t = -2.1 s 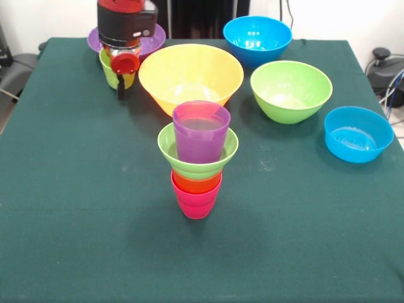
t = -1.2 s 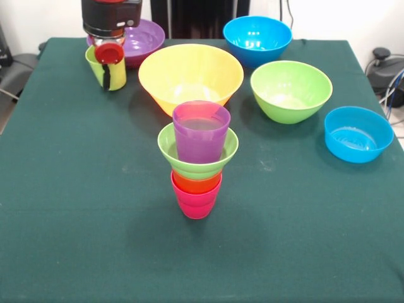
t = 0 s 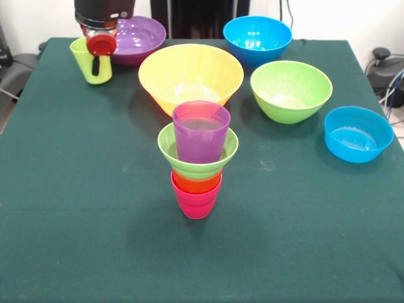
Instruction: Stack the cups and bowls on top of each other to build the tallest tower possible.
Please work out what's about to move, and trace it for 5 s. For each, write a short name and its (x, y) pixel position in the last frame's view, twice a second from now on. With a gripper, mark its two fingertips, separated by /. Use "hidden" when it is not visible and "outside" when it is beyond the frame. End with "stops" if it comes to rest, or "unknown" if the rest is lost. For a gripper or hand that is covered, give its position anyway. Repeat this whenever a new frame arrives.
lime green cup: (92, 60) (85, 61) (69, 56) (58, 53) (57, 56) (62, 59) (60, 59) (58, 54) (58, 44) (62, 35) (76, 24)
gripper: (94, 73)/(94, 73) (87, 74)/(87, 74) (72, 68)/(72, 68) (65, 67)/(65, 67) (67, 72)/(67, 72) (77, 74)/(77, 74) (74, 75)/(74, 75) (73, 67)/(73, 67) (78, 59)/(78, 59) (86, 49)/(86, 49) (103, 38)/(103, 38)

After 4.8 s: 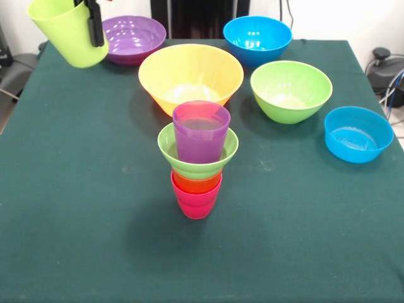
lime green cup: (69, 28) (87, 18) (112, 23) (149, 50) (178, 71) (185, 73) (177, 63) (173, 56) (176, 52) (177, 51) (172, 55)
gripper: (93, 44)/(93, 44) (115, 33)/(115, 33) (150, 41)/(150, 41) (185, 71)/(185, 71) (215, 96)/(215, 96) (222, 100)/(222, 100) (208, 87)/(208, 87) (204, 82)/(204, 82) (208, 79)/(208, 79) (210, 76)/(210, 76) (201, 83)/(201, 83)

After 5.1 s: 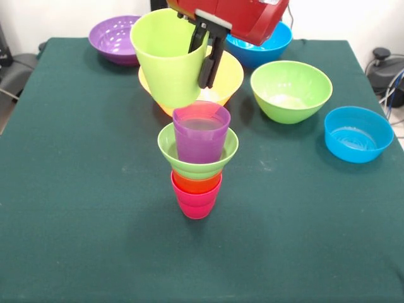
lime green cup: (170, 57) (172, 57) (181, 66) (189, 73) (193, 73) (194, 72) (201, 71) (205, 74) (206, 79) (208, 80) (206, 77)
gripper: (201, 84)/(201, 84) (202, 85)/(202, 85) (211, 94)/(211, 94) (216, 100)/(216, 100) (219, 100)/(219, 100) (218, 98)/(218, 98) (225, 98)/(225, 98) (231, 99)/(231, 99) (229, 107)/(229, 107) (233, 108)/(233, 108) (232, 105)/(232, 105)

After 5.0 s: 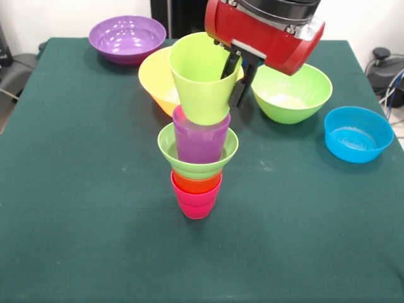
lime green cup: (205, 77) (198, 76) (204, 88) (219, 141) (236, 202) hidden hidden hidden hidden hidden hidden
translucent purple cup: (201, 134) (201, 134) (201, 135) (205, 152) (216, 184) hidden hidden hidden hidden hidden hidden
small ribbed green bowl: (198, 149) (198, 149) (198, 148) (201, 152) (208, 166) hidden hidden hidden hidden hidden hidden
orange cup: (197, 177) (197, 177) (197, 177) (198, 179) (203, 198) (208, 246) (195, 262) (166, 264) (149, 263) (141, 262) (140, 262)
pink cup: (196, 191) (196, 191) (196, 191) (197, 192) (200, 201) (203, 226) (192, 236) (168, 236) (155, 235) (148, 234) (148, 234)
gripper: (230, 105)/(230, 105) (224, 105)/(224, 105) (227, 107)/(227, 107) (246, 116)/(213, 99) (246, 116)/(213, 98) (244, 115)/(212, 97) (247, 117)/(215, 100) (245, 121)/(212, 104) (231, 126)/(200, 107) (204, 152)/(177, 131) (146, 195)/(126, 170)

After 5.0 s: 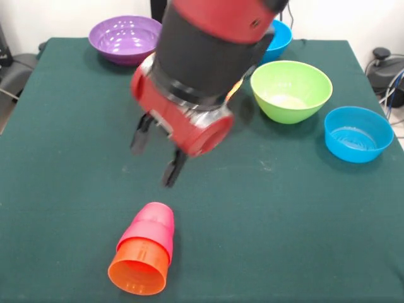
pink cup: (148, 234) (148, 234) (148, 234) (148, 234) (148, 234) (149, 235) (150, 235) (150, 235) (147, 237) (141, 240) (134, 239)
gripper: (164, 181)/(142, 157) (118, 220)/(102, 194) (125, 232)/(110, 206) (145, 252)/(128, 225) (144, 262)/(129, 235) (159, 266)/(144, 240) (161, 267)/(147, 241) (162, 268)/(147, 241) (156, 269)/(142, 242) (147, 274)/(135, 246) (133, 278)/(124, 250)

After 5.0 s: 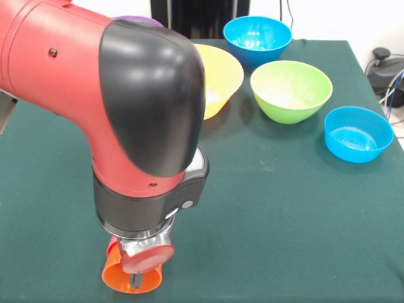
orange cup: (133, 264) (133, 266) (134, 258) (157, 217) (170, 200) (179, 199) stops
pink cup: (134, 239) (134, 240) (138, 232) (157, 194) (170, 179) (177, 178) stops
gripper: (132, 279)/(123, 250) (131, 284)/(123, 255) (120, 277)/(114, 247) (130, 243)/(125, 216) (140, 236)/(135, 210) (138, 229)/(136, 214) (135, 219)/(135, 219) (135, 221)/(135, 218) (132, 233)/(128, 207) (146, 244)/(141, 218) (149, 247)/(145, 221)

